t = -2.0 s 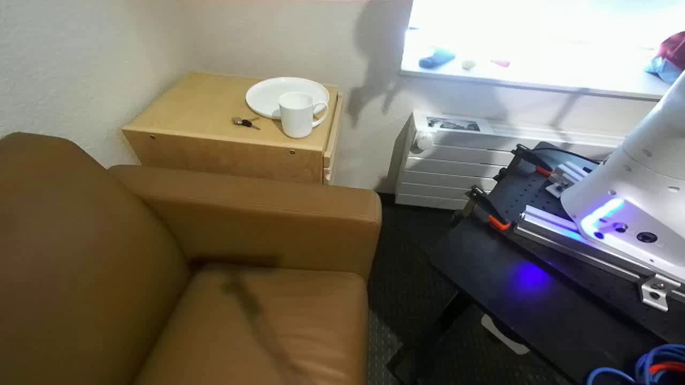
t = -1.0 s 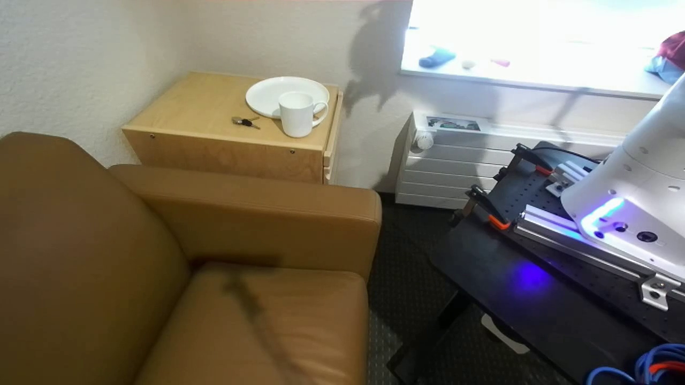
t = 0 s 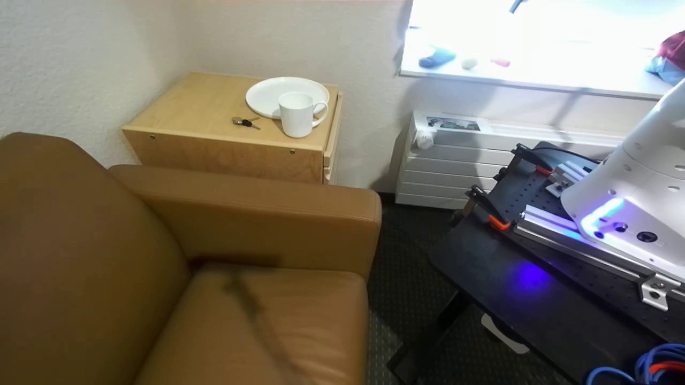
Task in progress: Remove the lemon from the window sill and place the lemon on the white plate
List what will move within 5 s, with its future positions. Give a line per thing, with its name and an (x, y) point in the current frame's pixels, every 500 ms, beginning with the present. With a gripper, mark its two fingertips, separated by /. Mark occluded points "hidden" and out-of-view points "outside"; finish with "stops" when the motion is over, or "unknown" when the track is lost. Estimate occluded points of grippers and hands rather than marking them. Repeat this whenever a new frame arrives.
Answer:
yellow lemon: (469, 62) (469, 62) (469, 62) (469, 62) (469, 62) (469, 62) (469, 62) (469, 62) (468, 59) (466, 53) (478, 42)
gripper: (510, 12)/outside (526, 13)/outside (511, 16)/(486, 0) (485, 44)/(469, 28) (486, 48)/(473, 33) (477, 61)/(468, 46) (470, 64)/(464, 49) (471, 70)/(466, 56) (470, 70)/(466, 59) (466, 64)/(458, 53) (483, 54)/(467, 44)

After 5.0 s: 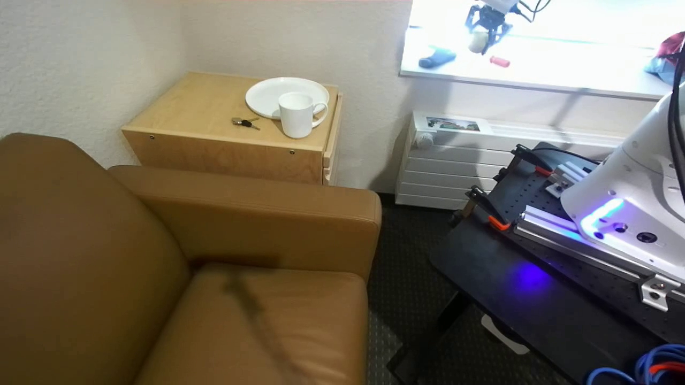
yellow lemon: (478, 42) (485, 13) (476, 26) (428, 35) (407, 26) (372, 23) (345, 29) (331, 39) (295, 59) (280, 43) (290, 67)
gripper: (483, 54)/(467, 44) (490, 26)/(473, 11) (481, 38)/(462, 25) (436, 49)/(413, 40) (407, 23)/(381, 9) (380, 47)/(354, 38) (343, 24)/(316, 12) (342, 52)/(316, 44) (303, 72)/(281, 61) (288, 57)/(268, 42) (299, 79)/(283, 68)

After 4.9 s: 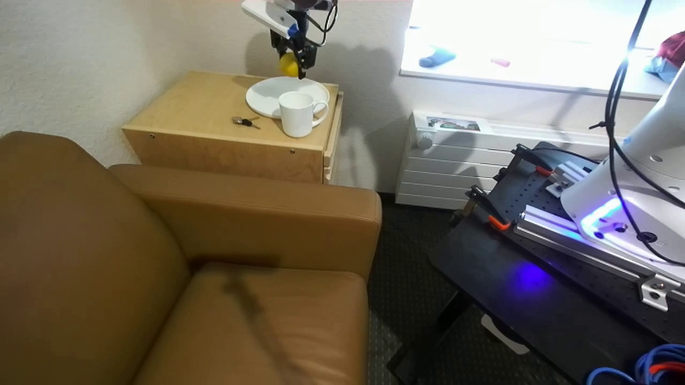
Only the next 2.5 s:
yellow lemon: (290, 65) (289, 75) (289, 82) (292, 89) stops
gripper: (300, 77)/(283, 65) (294, 87)/(283, 75) (293, 95)/(284, 82) (295, 103)/(289, 90) (292, 100)/(286, 84) (284, 79)/(279, 62)

